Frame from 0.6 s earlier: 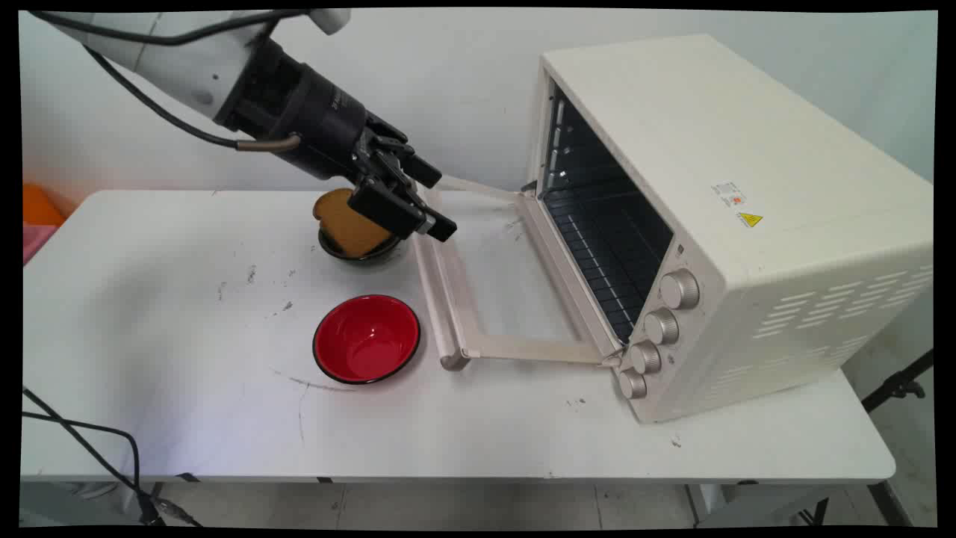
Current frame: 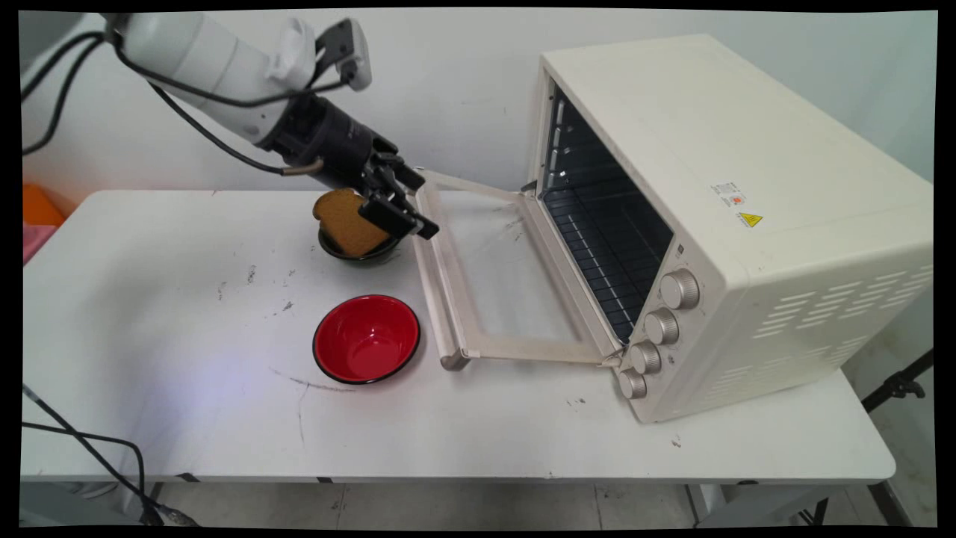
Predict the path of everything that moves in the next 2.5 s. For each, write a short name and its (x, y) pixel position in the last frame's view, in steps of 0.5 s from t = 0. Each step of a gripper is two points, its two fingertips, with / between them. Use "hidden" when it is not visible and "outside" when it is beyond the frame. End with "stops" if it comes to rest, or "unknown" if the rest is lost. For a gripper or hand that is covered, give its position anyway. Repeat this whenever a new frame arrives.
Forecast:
glass oven door: (505, 273) (505, 273) (505, 273) (505, 273) (512, 262) (521, 248)
robot gripper: (435, 233)/(421, 184) (404, 253)/(397, 220) (402, 264)/(397, 239) (413, 271)/(410, 250) (435, 248)/(432, 231) (460, 217)/(455, 205)

